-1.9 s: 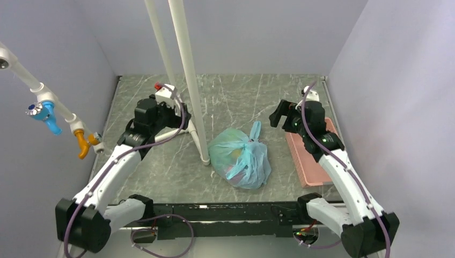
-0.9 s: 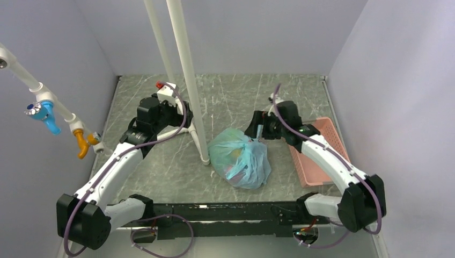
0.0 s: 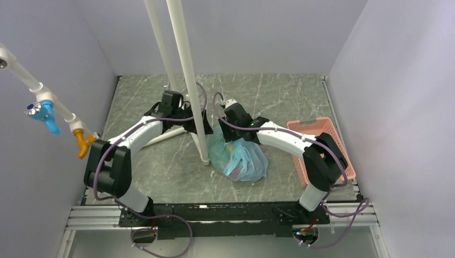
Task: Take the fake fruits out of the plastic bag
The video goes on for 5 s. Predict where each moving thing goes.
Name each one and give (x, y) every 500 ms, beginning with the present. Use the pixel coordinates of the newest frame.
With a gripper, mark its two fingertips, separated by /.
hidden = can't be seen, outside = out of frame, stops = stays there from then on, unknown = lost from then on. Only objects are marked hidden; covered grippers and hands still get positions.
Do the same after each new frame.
light blue plastic bag: (238, 155) (238, 154) (238, 151) (237, 149) (237, 148) (237, 144) (237, 144) stops
red round toy fruit: (235, 170) (235, 168) (235, 167) (235, 166) (235, 165) (235, 161) (235, 160) (234, 161) (232, 162) (230, 163) (232, 159)
robot's left gripper: (202, 128)/(213, 132) (214, 135)/(218, 136) (218, 133)/(218, 133) (218, 134)/(218, 134) (217, 134)/(217, 134) (210, 128)/(210, 128) (207, 128)/(208, 128) (202, 120)/(214, 125) (213, 130)/(223, 135) (218, 127)/(218, 127) (212, 122)/(212, 122)
robot's right gripper: (224, 137)/(232, 134) (219, 135)/(232, 130) (234, 135)/(250, 131) (238, 140)/(250, 138) (240, 141)/(240, 141) (249, 134)/(249, 134) (245, 137)/(245, 137) (237, 137)/(237, 137) (231, 141)/(231, 141) (233, 137)/(233, 137) (247, 132)/(247, 132)

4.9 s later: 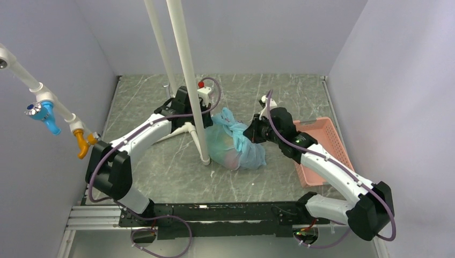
yellow toy lemon: (228, 142) (231, 141) (231, 141) (231, 141) (231, 141) (231, 141) (231, 142) (232, 143) (232, 144) (235, 143) (237, 143)
robot's left gripper: (212, 124)/(212, 124) (205, 119)/(205, 119) (207, 119)/(207, 119) (208, 120)/(208, 120) (208, 121)/(208, 121) (203, 118)/(203, 118) stops
robot's right gripper: (244, 133)/(245, 132) (254, 134)/(254, 134) (238, 129)/(251, 125) (227, 133)/(239, 126) (239, 128)/(242, 127) (248, 125)/(248, 125) (263, 137)/(263, 137) (251, 136)/(263, 135) (233, 131)/(251, 123) (239, 119)/(240, 119) (254, 136)/(254, 136)

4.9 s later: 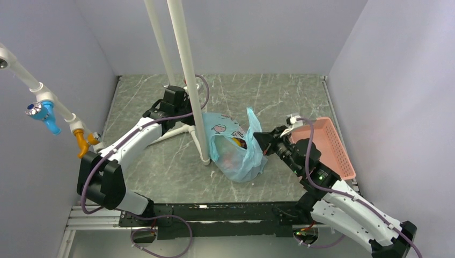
light blue plastic bag: (236, 146) (237, 146) (238, 146) (238, 145) (236, 145) (237, 142) (238, 140) (237, 137) (230, 118) (227, 104) (231, 113)
green toy watermelon: (224, 147) (224, 147) (224, 147) (224, 147) (224, 147) (224, 146) (223, 145) (221, 144) (218, 135) (217, 125) (216, 125)
red round toy fruit: (230, 159) (229, 158) (229, 158) (228, 157) (228, 157) (228, 156) (228, 156) (228, 155) (232, 136) (238, 115) (241, 115)
yellow toy lemon: (237, 143) hidden hidden hidden hidden hidden (230, 141) (229, 140) (228, 140) hidden hidden
robot's left gripper: (201, 118)/(201, 118) (199, 116)/(199, 116) (199, 117)/(199, 117) (199, 114)/(199, 114) (200, 114)/(200, 114) (198, 114)/(205, 117) (210, 121)/(219, 127) (219, 131)/(222, 133) (191, 105)/(191, 105) (193, 106)/(193, 106) (203, 112)/(203, 112)
robot's right gripper: (254, 133)/(254, 133) (264, 144)/(265, 144) (262, 149)/(279, 150) (247, 124)/(271, 126) (253, 134)/(272, 137) (256, 127)/(256, 127) (256, 110)/(257, 110) (249, 111)/(249, 111) (258, 89)/(258, 89) (263, 82)/(263, 82) (269, 123)/(281, 123)

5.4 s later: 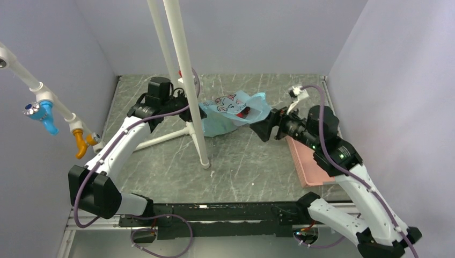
light blue plastic bag: (232, 113) (224, 114) (228, 115) (223, 121) (222, 120) (221, 121) (221, 122) (224, 124) (227, 125) stops
robot's left gripper: (205, 114)/(207, 116) (200, 117)/(200, 117) (200, 116)/(200, 116) (199, 118)/(204, 121) (199, 121)/(204, 124) (193, 112)/(205, 122) (197, 115)/(203, 119) (204, 119)/(204, 119) (205, 122)/(205, 122) (207, 126)/(207, 126) (211, 131)/(211, 131)
robot's right gripper: (250, 124)/(266, 117) (232, 120)/(237, 119) (234, 111)/(241, 110) (234, 142)/(243, 139) (224, 125)/(234, 123) (215, 134)/(224, 130) (216, 141)/(226, 136) (227, 128)/(231, 127) (222, 152)/(228, 150) (220, 126)/(235, 124) (218, 124)/(235, 122)

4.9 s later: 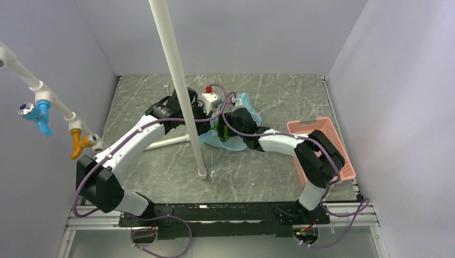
light blue plastic bag: (229, 123) (230, 116) (231, 117) (230, 118) (230, 117) stops
green toy watermelon: (223, 130) (223, 130) (225, 130) (220, 128) hidden hidden (242, 121) (279, 129) hidden (303, 135) (300, 134)
robot's left gripper: (211, 131)/(211, 131) (209, 123)/(209, 123) stops
robot's right gripper: (218, 127)/(235, 125) (210, 94)/(227, 92) (218, 117)/(235, 114) (215, 132)/(232, 128) (215, 132)/(231, 127) (219, 122)/(236, 117) (231, 124)/(247, 118) (268, 126)/(287, 128) (306, 125)/(319, 139) (299, 128)/(310, 142) (294, 125)/(306, 138)

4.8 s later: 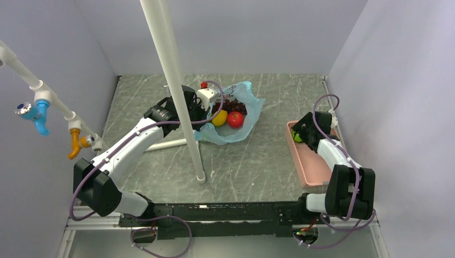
green toy watermelon: (301, 135) (299, 134) hidden (311, 133) stops
red round toy fruit: (235, 120) (235, 120) (235, 120) (235, 119) (237, 117) hidden hidden hidden (240, 131) (245, 123) (279, 129)
robot's left gripper: (207, 123)/(207, 123) (207, 123)/(207, 123) (207, 123)/(207, 123) (210, 125)/(210, 125) (212, 126)/(212, 126) (212, 129)/(212, 129) (212, 130)/(212, 130) (213, 131)/(213, 131) (213, 129)/(213, 129) (212, 125)/(212, 125) (209, 124)/(209, 124)
robot's right gripper: (294, 128)/(306, 140) (294, 123)/(307, 137) (280, 117)/(296, 125) (227, 143)/(240, 138) (221, 119)/(227, 118) (224, 113)/(239, 112) (227, 113)/(242, 112) (228, 117)/(242, 115) (227, 123)/(241, 120) (231, 114)/(245, 109) (269, 117)/(285, 117)

